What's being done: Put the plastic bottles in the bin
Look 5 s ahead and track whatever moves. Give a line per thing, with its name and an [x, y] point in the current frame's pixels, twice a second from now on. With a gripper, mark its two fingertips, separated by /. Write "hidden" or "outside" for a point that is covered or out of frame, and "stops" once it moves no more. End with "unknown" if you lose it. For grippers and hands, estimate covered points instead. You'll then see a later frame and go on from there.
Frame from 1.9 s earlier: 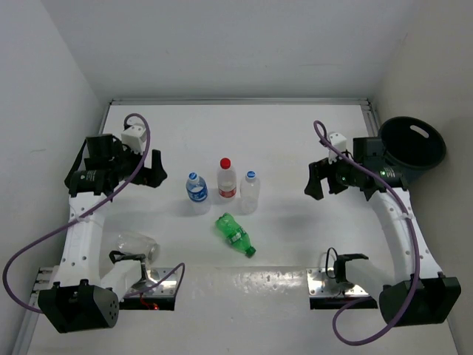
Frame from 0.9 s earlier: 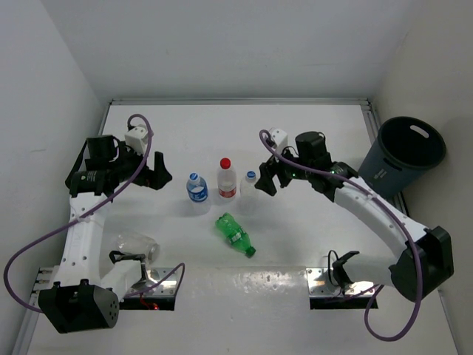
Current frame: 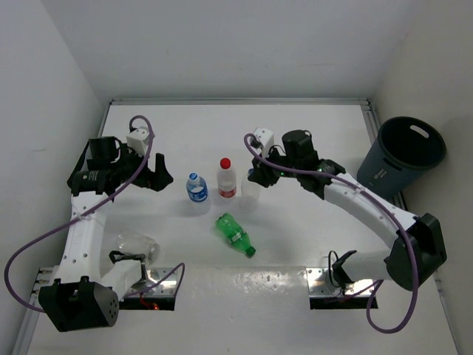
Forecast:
clear unlabeled bottle with blue-white cap: [251, 190] [294, 139] hidden [418, 146] [404, 153] hidden [411, 159] [411, 159] [411, 159] [411, 159] hidden
red-capped bottle with red label: [227, 180] [227, 180] [227, 180] [227, 180] [227, 180] [227, 180] [227, 180] [227, 180] [227, 180] [238, 170] [340, 93]
robot's left gripper: [151, 170]/[173, 178] [152, 168]/[173, 177] [158, 168]/[178, 176] [158, 166]/[178, 175] [159, 166]/[178, 175] [159, 167]/[179, 176] [161, 167]/[180, 175] [158, 165]/[178, 174] [156, 167]/[177, 177] [155, 167]/[176, 177] [163, 170]/[181, 178]
robot's right gripper: [249, 177]/[253, 170] [297, 125]/[305, 120] [416, 86]/[429, 85] [431, 117]/[442, 119] [399, 151]/[409, 153] [397, 139]/[418, 144] [290, 138]/[307, 126] [235, 173]/[247, 156] [220, 169]/[230, 152] [225, 162]/[230, 155] [355, 77]/[366, 73]

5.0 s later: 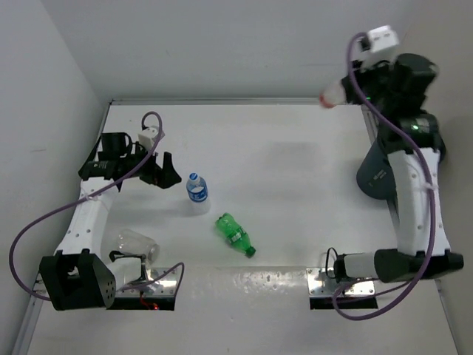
clear unlabeled bottle with blue-white cap: hidden hidden [411, 159] hidden [398, 152] stops
red-capped bottle with red label: [337, 92] [375, 116] [397, 135] [393, 144] [388, 149] stops
blue-labeled water bottle: [197, 194] [197, 194] [197, 194] [197, 194] [197, 194] [197, 194] [197, 194] [197, 194] [198, 192] [303, 127] [401, 110]
robot's left gripper: [162, 170]/[181, 178] [166, 166]/[184, 175] [166, 163]/[184, 173] [166, 164]/[184, 173] [166, 164]/[184, 174] [164, 162]/[182, 170] [119, 160]/[144, 157] [112, 169]/[135, 162] [110, 172]/[133, 165] [120, 170]/[142, 165] [144, 164]/[165, 163]
robot's right gripper: [343, 80]/[353, 77] [431, 90]/[445, 90] [405, 126]/[416, 127] [391, 143]/[401, 145] [373, 100]/[396, 101] [229, 150]/[239, 135] [191, 185]/[199, 169] [186, 182]/[196, 165] [191, 178]/[194, 172] [277, 105]/[284, 100] [407, 94]/[419, 92]

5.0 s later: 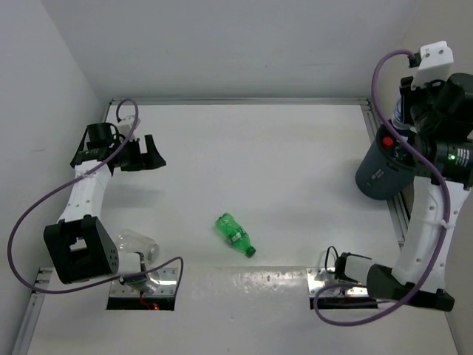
blue-labeled water bottle: [405, 113] [407, 148] [399, 152] [396, 151] hidden hidden hidden hidden hidden hidden [395, 151]
green soda bottle: [235, 234] [235, 234] [235, 234] [235, 234] [235, 234] [235, 229] [238, 174] [250, 164] [256, 169] [255, 167] [291, 132]
robot's left gripper: [145, 164]/[165, 162] [146, 163]/[166, 161] [145, 162]/[166, 161] [181, 165]/[189, 186] [226, 218]/[211, 242] [237, 225]/[228, 238] [237, 170]/[239, 185] [254, 164]/[253, 177] [259, 167]/[258, 180] [258, 165]/[258, 177] [239, 140]/[248, 155]
robot's right gripper: [409, 97]/[421, 95] [410, 138]/[420, 137] [392, 138]/[422, 137] [339, 122]/[364, 114] [331, 148]/[353, 145] [333, 153]/[355, 150] [298, 156]/[314, 146] [263, 148]/[275, 140] [261, 143]/[268, 139] [262, 145]/[266, 143] [303, 112]/[310, 109]

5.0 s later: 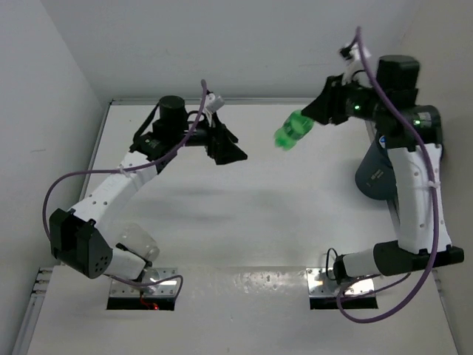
green soda bottle: [295, 129] [425, 127] [420, 140] [402, 140] [401, 140] hidden hidden hidden hidden [404, 142] [404, 142]
clear wide jar with silver lid: [140, 242] [140, 242] [140, 242] [140, 243] [140, 245] [141, 244] [151, 237] [170, 209] [211, 128] [239, 138] [246, 137]
robot's left gripper: [239, 140]/[247, 155] [213, 136]/[223, 150] [194, 137]/[206, 151] [163, 167]/[168, 190] [141, 208]/[132, 235] [137, 223]/[129, 249] [162, 224]/[154, 249] [174, 200]/[167, 220] [217, 122]/[221, 141] [253, 128]/[253, 145] [261, 132]/[261, 151]
robot's right gripper: [303, 112]/[310, 109] [433, 103]/[445, 104] [427, 121]/[440, 122] [397, 118]/[430, 119] [357, 119]/[387, 113] [349, 125]/[379, 118] [348, 127]/[376, 121] [342, 131]/[370, 124] [285, 110]/[303, 98] [253, 126]/[265, 116] [252, 132]/[263, 123]

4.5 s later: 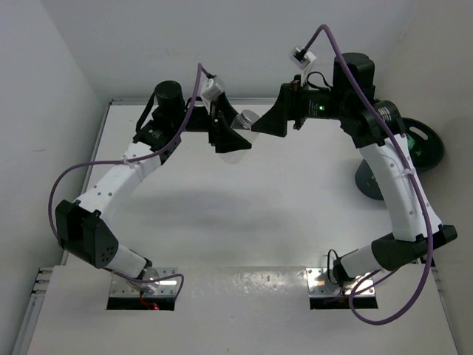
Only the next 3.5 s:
clear wide jar with silver lid: [239, 138] [246, 137] [253, 137] [265, 132] hidden hidden hidden hidden
robot's left gripper: [251, 127]/[252, 144] [261, 132]/[261, 152] [261, 132]/[261, 152] [236, 121]/[244, 141] [207, 114]/[217, 132] [210, 119]/[220, 135] [214, 120]/[225, 136] [202, 114]/[219, 127]
robot's right gripper: [253, 126]/[265, 115] [252, 131]/[263, 122] [254, 132]/[261, 126] [277, 117]/[287, 113] [362, 85]/[386, 80] [398, 111]/[422, 104] [411, 134]/[434, 128] [392, 119]/[427, 111]

